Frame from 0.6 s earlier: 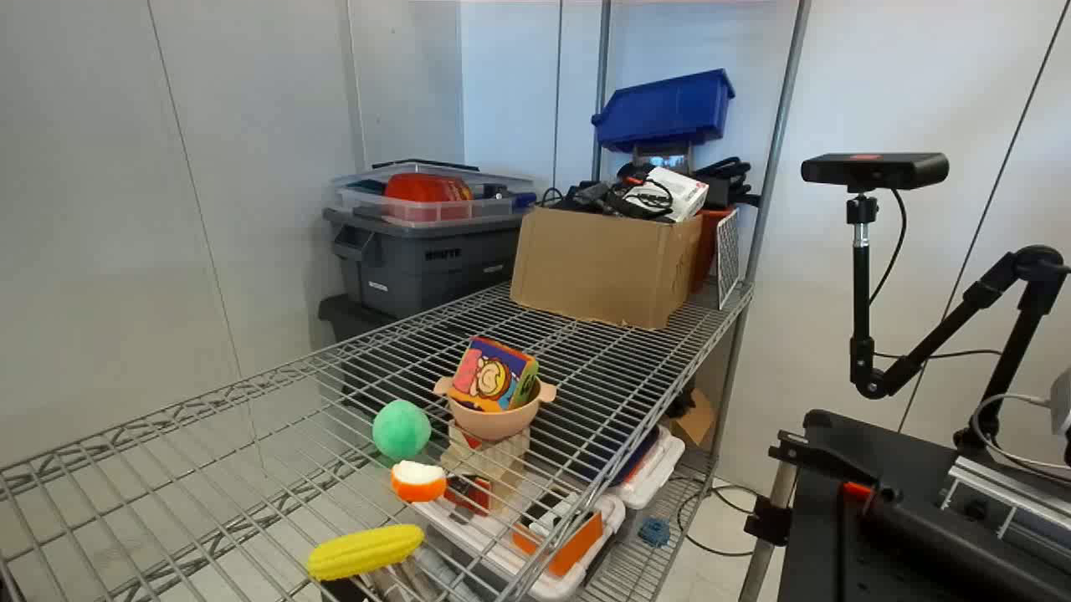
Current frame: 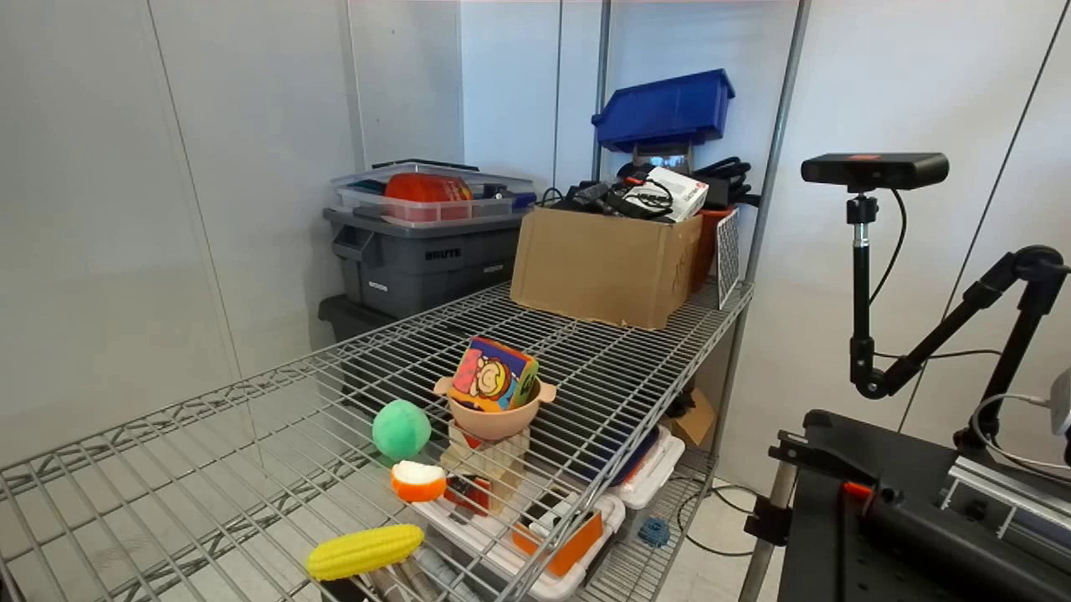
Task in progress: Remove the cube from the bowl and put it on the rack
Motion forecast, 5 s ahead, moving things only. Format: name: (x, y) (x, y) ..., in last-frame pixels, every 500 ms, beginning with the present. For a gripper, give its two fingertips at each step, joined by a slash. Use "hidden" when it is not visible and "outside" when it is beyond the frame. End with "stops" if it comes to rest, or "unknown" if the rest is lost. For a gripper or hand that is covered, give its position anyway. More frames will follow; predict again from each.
colorful soft picture cube: (495, 378) (495, 378) (495, 378) (495, 378) (495, 378) (495, 378) (496, 378) (503, 377) (488, 348) (446, 251) (387, 329)
gripper: outside outside (608, 135)/(505, 113) (501, 222)/(422, 204) (498, 276)/(433, 264) (506, 322)/(445, 320) (520, 353)/(464, 358) (510, 360)/(480, 363) (486, 336)/(477, 337) (444, 220)/(435, 221) (333, 292)/(320, 293)

